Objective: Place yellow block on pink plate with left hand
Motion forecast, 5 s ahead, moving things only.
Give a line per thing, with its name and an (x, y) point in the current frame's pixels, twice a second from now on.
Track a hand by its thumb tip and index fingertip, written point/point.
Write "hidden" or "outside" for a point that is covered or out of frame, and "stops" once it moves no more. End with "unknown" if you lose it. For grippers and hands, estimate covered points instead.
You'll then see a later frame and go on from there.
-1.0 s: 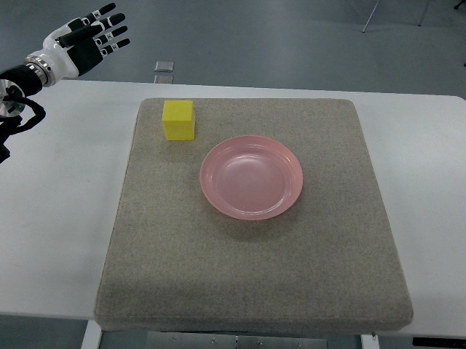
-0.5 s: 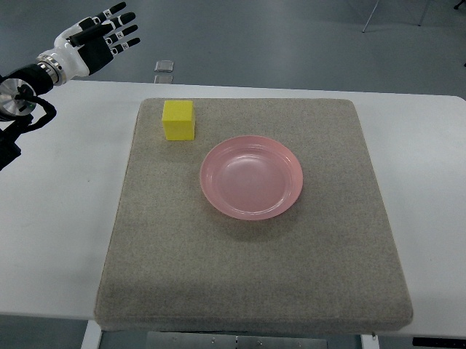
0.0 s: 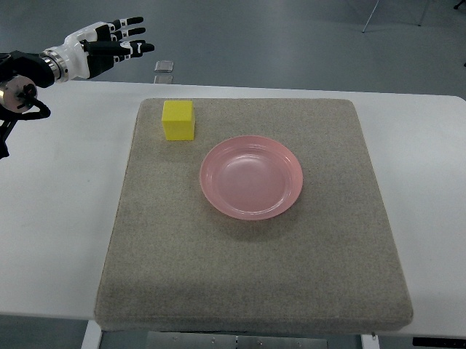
yellow block: (178, 120) (178, 120) (178, 120) (177, 121) (174, 115) (196, 117) (237, 152) (248, 174) (251, 176) stops
black and white robot hand: (154, 48)/(143, 19) (169, 113)/(181, 65) (171, 136)/(193, 90) (176, 139)/(196, 102) (175, 129)/(191, 103) (196, 131)/(215, 106) (233, 166)/(259, 144) (241, 185)/(273, 158) (239, 180)/(282, 136) (232, 149)/(262, 94) (205, 103)/(216, 51)

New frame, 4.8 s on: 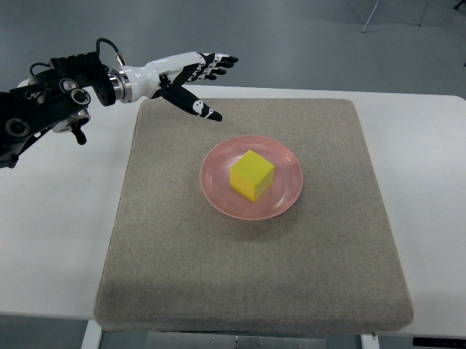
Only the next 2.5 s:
black and white robot hand: (221, 119)/(237, 60) (185, 83)/(190, 40) (148, 48)/(142, 20) (138, 44)/(129, 23) (134, 47)/(126, 32) (130, 51)/(123, 40)

